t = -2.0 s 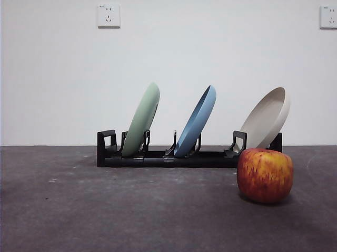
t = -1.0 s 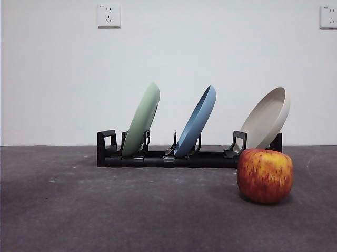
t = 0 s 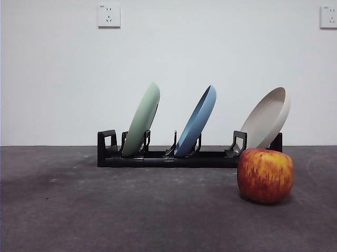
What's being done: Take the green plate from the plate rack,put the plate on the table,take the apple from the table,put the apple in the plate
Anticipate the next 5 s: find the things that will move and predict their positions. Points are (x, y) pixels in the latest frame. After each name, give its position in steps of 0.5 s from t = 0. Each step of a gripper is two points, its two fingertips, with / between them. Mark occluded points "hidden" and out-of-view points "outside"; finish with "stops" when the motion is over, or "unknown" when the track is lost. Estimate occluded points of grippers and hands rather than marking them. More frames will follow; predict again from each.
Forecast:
green plate: (141, 120) (141, 120) (141, 120) (141, 119) (141, 112) (133, 70) (115, 60) (135, 141) (156, 187) (162, 192) (164, 194)
left gripper: outside (122, 59)/(152, 41) (134, 99)/(163, 87) (149, 107)/(159, 105) (148, 96)/(153, 96) (139, 46)/(143, 47) (128, 38)/(131, 41) (144, 139)/(146, 148) (159, 176)/(162, 192) (165, 151)/(167, 167) outside

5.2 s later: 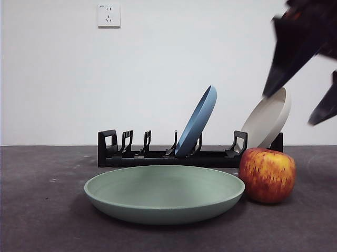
red-yellow apple: (267, 175) (267, 175) (267, 175) (268, 133) (198, 142) (184, 164) (185, 173) stops
right gripper: (265, 97)/(310, 124) (244, 157)/(292, 167) (247, 167)/(289, 171) (250, 125)/(290, 129) (180, 135)/(221, 137) (165, 159)/(206, 158) (170, 138)/(218, 144) (264, 59)/(297, 75) outside outside outside

